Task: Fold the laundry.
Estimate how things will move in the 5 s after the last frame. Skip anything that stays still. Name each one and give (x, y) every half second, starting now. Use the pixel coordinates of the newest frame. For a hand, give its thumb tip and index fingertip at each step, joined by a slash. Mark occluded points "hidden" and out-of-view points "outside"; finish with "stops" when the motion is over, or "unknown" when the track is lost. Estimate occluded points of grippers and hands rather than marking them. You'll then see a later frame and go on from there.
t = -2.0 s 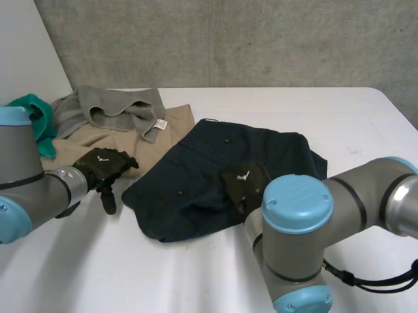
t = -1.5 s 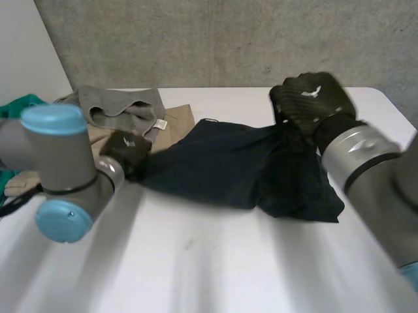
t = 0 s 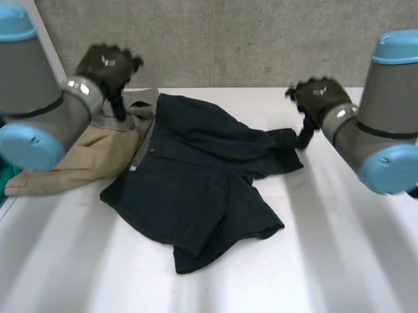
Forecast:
dark navy shorts: (199, 176) (204, 179) (170, 133) (191, 162) (191, 162) (192, 149) (206, 126) (234, 117) (237, 136) (241, 154) (244, 169)
left gloved robot hand: (121, 118)/(142, 63) (109, 214)/(138, 183) (129, 23)/(137, 9) (227, 189)/(264, 123) (129, 156)/(151, 112) (131, 132)/(148, 110) (129, 93)/(135, 81) outside outside outside (175, 238)/(189, 196)
right gloved robot hand: (300, 147)/(287, 95) (304, 230)/(277, 174) (313, 227)/(287, 170) (323, 211)/(298, 155) (267, 179)/(244, 130) (260, 119)/(243, 95) (278, 85)/(270, 72) outside outside outside (316, 216)/(300, 189)

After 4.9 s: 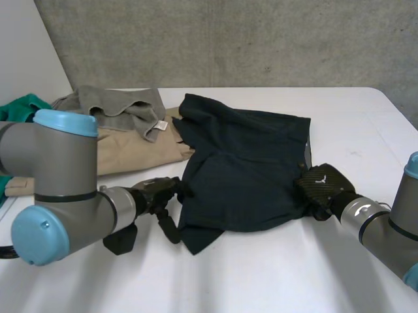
dark navy shorts: (244, 168) (244, 174) (248, 181) (255, 189) (256, 190) (254, 181) (245, 144) (251, 67) (242, 139) (250, 197) (246, 230)
left gloved robot hand: (176, 240)/(191, 194) (171, 228)/(182, 205) (168, 223)/(182, 194) (168, 222)/(187, 169) (185, 228)/(199, 193) (164, 200)/(174, 181) (128, 160)/(144, 143) outside (173, 149)/(185, 132) (168, 238)/(192, 204) (171, 223)/(200, 182)
right gloved robot hand: (313, 215)/(297, 187) (326, 218)/(311, 194) (329, 208)/(315, 187) (325, 191)/(312, 170) (326, 191)/(313, 171) (336, 178)/(323, 159) (378, 158)/(354, 140) outside (330, 145)/(318, 131) (335, 231)/(319, 212) (337, 254)/(319, 237)

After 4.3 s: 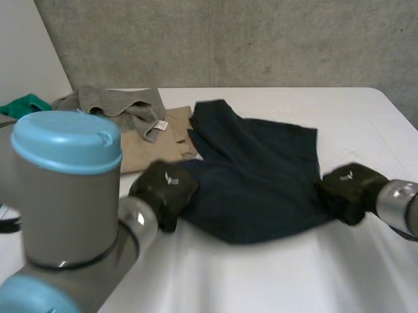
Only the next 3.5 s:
dark navy shorts: (253, 175) (246, 230) (246, 230) (246, 229) (245, 227) (244, 223) (246, 215) (250, 208)
left gloved robot hand: (170, 228)/(187, 206) (165, 252)/(198, 202) (179, 181)/(204, 153) (193, 178)/(209, 161) (189, 179)/(200, 165) (167, 181)/(183, 152) (154, 233)/(184, 178) (166, 311)/(198, 246)
right gloved robot hand: (333, 215)/(317, 194) (338, 256)/(322, 239) (334, 252)/(315, 234) (335, 250)/(316, 233) (335, 246)/(317, 229) (332, 239)/(315, 222) (331, 224)/(316, 204) (336, 207)/(321, 185)

